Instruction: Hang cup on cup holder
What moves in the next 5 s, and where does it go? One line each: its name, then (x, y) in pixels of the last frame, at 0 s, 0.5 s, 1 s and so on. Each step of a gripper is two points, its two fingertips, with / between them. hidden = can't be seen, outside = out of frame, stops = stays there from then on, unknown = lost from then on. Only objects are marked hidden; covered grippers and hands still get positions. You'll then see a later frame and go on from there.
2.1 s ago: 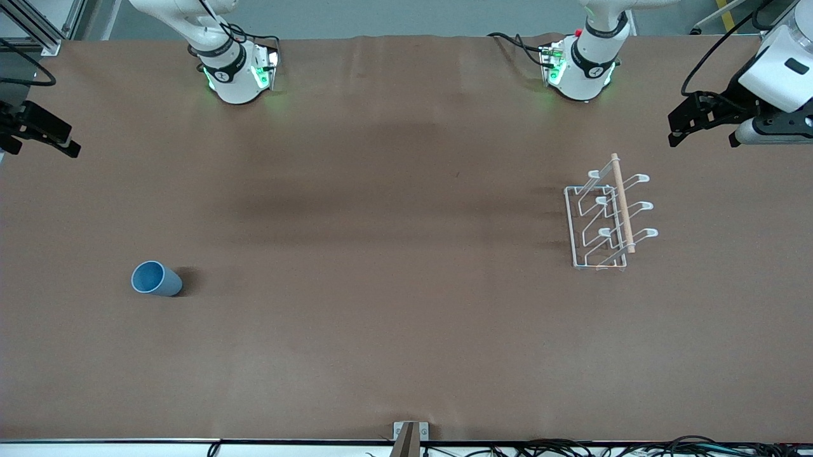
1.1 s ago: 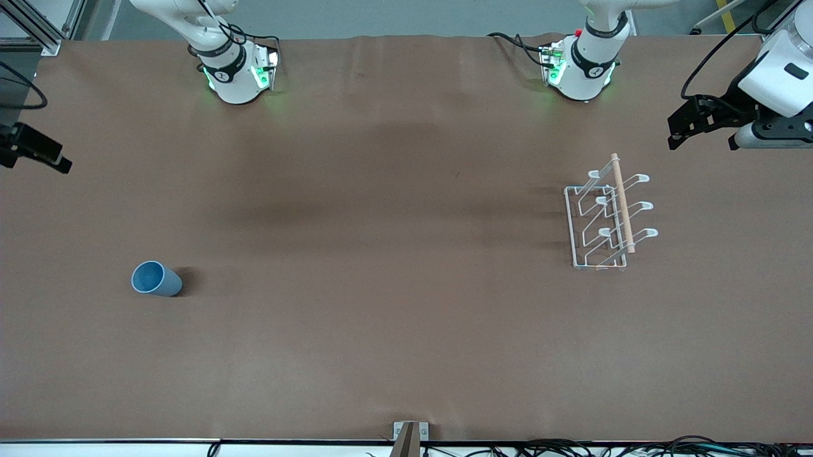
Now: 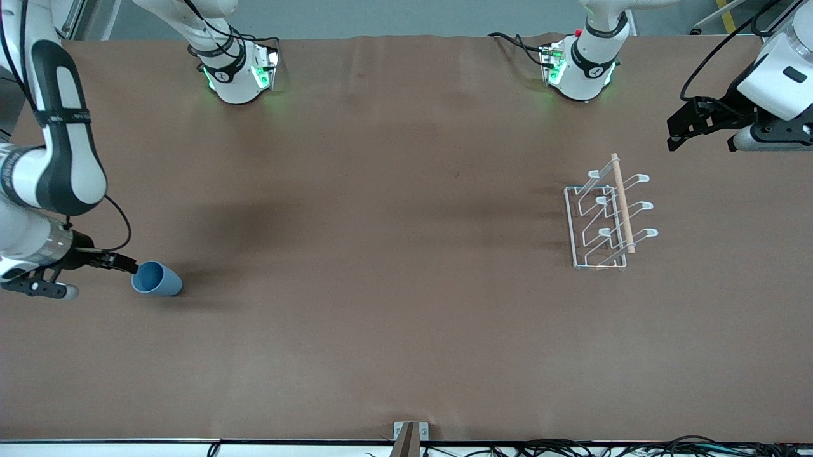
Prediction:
blue cup: (156, 279) (156, 279) (156, 279) (173, 264) (190, 248) (235, 220) (289, 189) (343, 158) (359, 148) (362, 147) (365, 145)
robot's left gripper: (672, 147)/(728, 147) (672, 147)/(727, 147) (671, 148)/(727, 148) (671, 148)/(726, 148) (670, 148)/(726, 148) (660, 146)/(713, 148) (600, 141)/(642, 153) (526, 110)/(573, 137) (423, 106)/(468, 143) (369, 101)/(402, 140) (359, 119)/(382, 157)
robot's right gripper: (99, 263)/(133, 269) (122, 268)/(153, 273) (132, 271)/(153, 275) (139, 274)/(141, 274) (150, 255)/(152, 255) (257, 207)/(259, 207) (328, 170)/(329, 169) (338, 157)/(338, 156) (350, 151)/(350, 151) stops

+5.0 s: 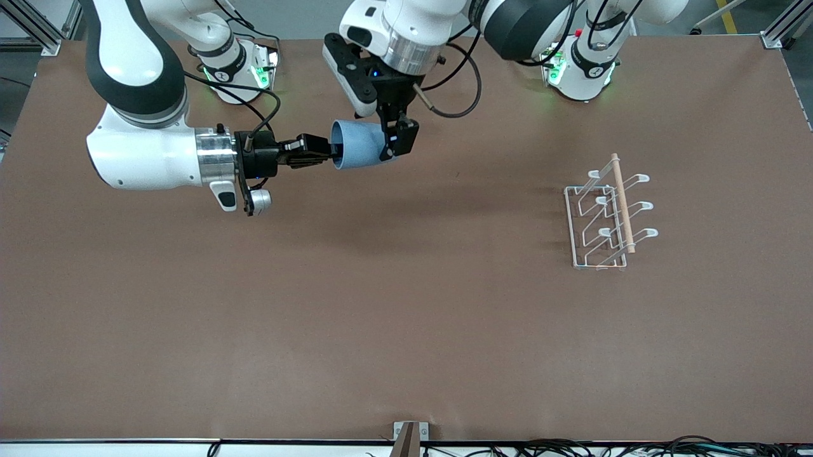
blue cup: (365, 145) (365, 146) (377, 155) (426, 173) (500, 192) (558, 216) (596, 220) (607, 222) (612, 225) (605, 229) (597, 233)
robot's left gripper: (359, 119)/(382, 157) (354, 139)/(373, 174) (361, 149)/(378, 181) (420, 166)/(439, 194) (505, 183)/(523, 212) (565, 203)/(574, 234) (604, 208)/(605, 240) (623, 205)/(622, 237) (634, 213)/(634, 245) (628, 216)/(630, 246) (621, 212)/(627, 247)
robot's right gripper: (350, 149)/(351, 148) (350, 151)/(351, 150) (348, 151)/(352, 148) (301, 184)/(319, 174) (179, 219)/(211, 216) (79, 232)/(127, 228) (18, 185)/(74, 182) (15, 147)/(72, 145) (43, 148)/(99, 147) stops

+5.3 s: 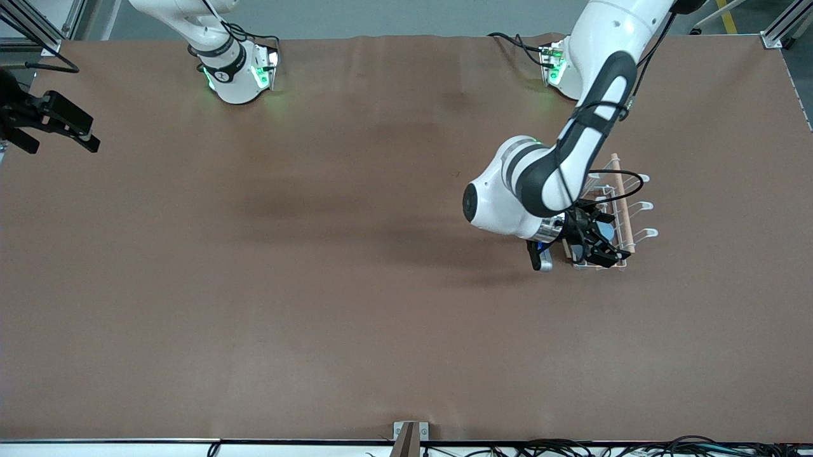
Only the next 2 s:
robot's left gripper: (614, 221)/(629, 254) (573, 203)/(615, 220) (566, 204)/(619, 207) (607, 203)/(664, 202) (652, 189)/(709, 186)

